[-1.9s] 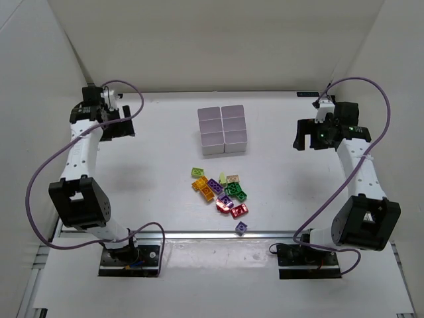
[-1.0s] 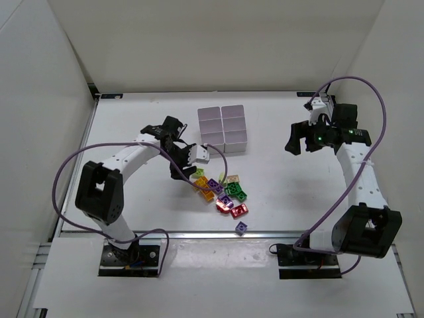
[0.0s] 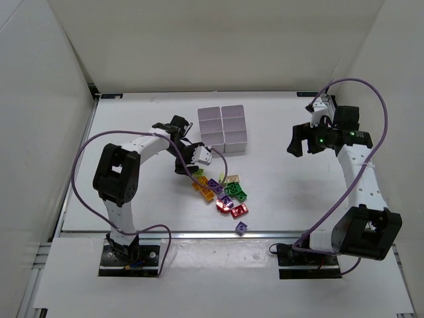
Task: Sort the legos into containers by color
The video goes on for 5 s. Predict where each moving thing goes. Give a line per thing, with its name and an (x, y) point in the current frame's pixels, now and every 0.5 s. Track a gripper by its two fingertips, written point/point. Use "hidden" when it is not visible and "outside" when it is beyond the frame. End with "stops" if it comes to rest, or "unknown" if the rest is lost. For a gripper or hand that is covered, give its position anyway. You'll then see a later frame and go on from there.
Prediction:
lime green square brick: (197, 172) (197, 172) hidden (205, 94) hidden hidden hidden hidden hidden hidden hidden
robot's left gripper: (196, 161)/(192, 176) (200, 168)/(197, 178) (199, 170)/(197, 177) (207, 87)/(210, 95) (210, 111)/(213, 117) (208, 106)/(214, 116) (186, 117)/(192, 131) (198, 171)/(201, 184) (218, 169)/(222, 183) (223, 170)/(227, 184) (223, 172)/(226, 186)
robot's right gripper: (288, 149)/(307, 143) (290, 150)/(309, 144) (290, 150)/(309, 144) (288, 146)/(306, 142) (288, 141)/(307, 137) (288, 141)/(307, 137) (286, 142)/(304, 138) (258, 155)/(270, 144) (275, 153)/(292, 146) (283, 152)/(302, 147) (286, 152)/(305, 147)

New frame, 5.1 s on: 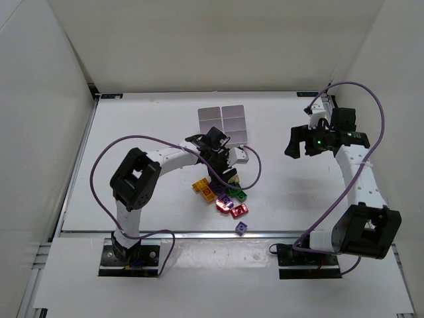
pale lime curved brick: hidden hidden hidden (212, 114) (209, 105) (211, 116) hidden hidden hidden hidden hidden
robot's left gripper: (223, 173)/(226, 186) (220, 173)/(223, 183) (204, 111)/(211, 122) (207, 114)/(218, 116) (205, 104)/(217, 103) (205, 114)/(216, 113) (209, 110)/(225, 110) (135, 63)/(157, 60) (123, 114)/(145, 112) (119, 115)/(142, 113) (121, 117)/(143, 115)
robot's right gripper: (286, 152)/(305, 147) (285, 152)/(304, 148) (282, 151)/(300, 148) (283, 139)/(301, 140) (283, 139)/(301, 140) (282, 139)/(300, 140) (281, 141)/(298, 140) (235, 177)/(240, 161) (235, 195)/(230, 177) (233, 199)/(228, 181) (233, 195)/(230, 184)

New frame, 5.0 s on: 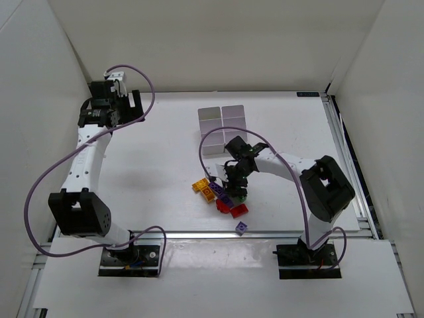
robot's left gripper: (121, 117)/(143, 115) (124, 118)/(145, 116) (129, 117)/(149, 113) (128, 115)/(149, 111) (125, 115)/(145, 111) (127, 116)/(147, 111) (130, 118)/(150, 114) (136, 123)/(155, 121) (134, 127)/(153, 126) stops
robot's right gripper: (233, 196)/(229, 183) (231, 188)/(230, 177) (230, 104)/(239, 97) (224, 105)/(234, 104) (225, 107)/(235, 106) (224, 111)/(239, 109) (233, 123)/(245, 112) (245, 204)/(242, 186) (233, 194)/(231, 177) (233, 197)/(230, 181) (232, 190)/(231, 184)

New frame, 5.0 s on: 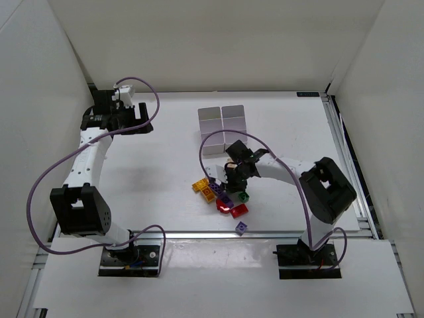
robot's right gripper: (232, 191)/(231, 184) (231, 122)/(234, 114) (230, 116)/(232, 111) (229, 111)/(231, 105) (228, 119)/(234, 105) (239, 161)/(245, 147) (240, 203)/(251, 194) (240, 202)/(252, 192) (237, 201)/(249, 191) (242, 198)/(247, 193) (242, 170)/(247, 166)

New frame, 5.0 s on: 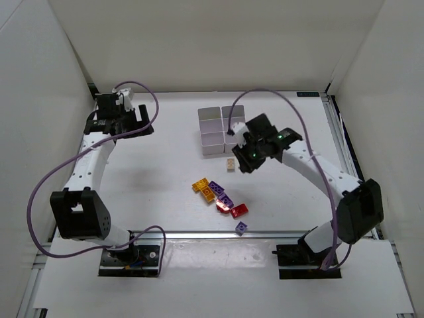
robot's left gripper: (133, 133)/(152, 130) (138, 117)/(158, 116) (137, 118)/(157, 117) (137, 118)/(157, 117) (137, 118)/(157, 117) (135, 122)/(156, 120) (129, 124)/(150, 122) (127, 126)/(149, 124) (129, 127)/(150, 125) stops
robot's right gripper: (242, 170)/(247, 165) (238, 112)/(244, 109) (233, 104)/(239, 101) (231, 107)/(236, 104) (227, 115)/(240, 107) (229, 128)/(244, 121) (224, 167)/(244, 164) (222, 165)/(239, 165) (224, 170)/(240, 169) (226, 163)/(235, 162) (228, 162)/(233, 161)

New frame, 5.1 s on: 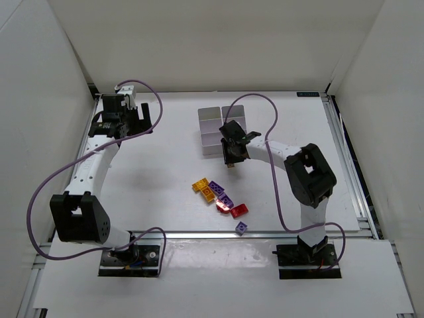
tan flat brick: (231, 163) (236, 153) (241, 143) (241, 138) (240, 138) hidden (244, 123) (236, 132) (234, 135) (233, 136) (231, 140)
robot's left gripper: (130, 128)/(151, 126) (133, 126)/(154, 124) (135, 122)/(156, 120) (135, 122)/(155, 120) (135, 122)/(155, 120) (138, 122)/(158, 121) (141, 122)/(161, 121) (141, 122)/(160, 122) (140, 121)/(160, 121) (141, 122)/(160, 122) (154, 131)/(170, 138)
robot's right gripper: (228, 162)/(233, 161) (236, 142)/(242, 141) (239, 142)/(245, 141) (237, 136)/(243, 135) (236, 135)/(242, 135) (236, 134)/(241, 131) (244, 127)/(246, 121) (236, 135)/(237, 130) (235, 138)/(236, 132) (234, 138)/(236, 128) (241, 126)/(249, 114)

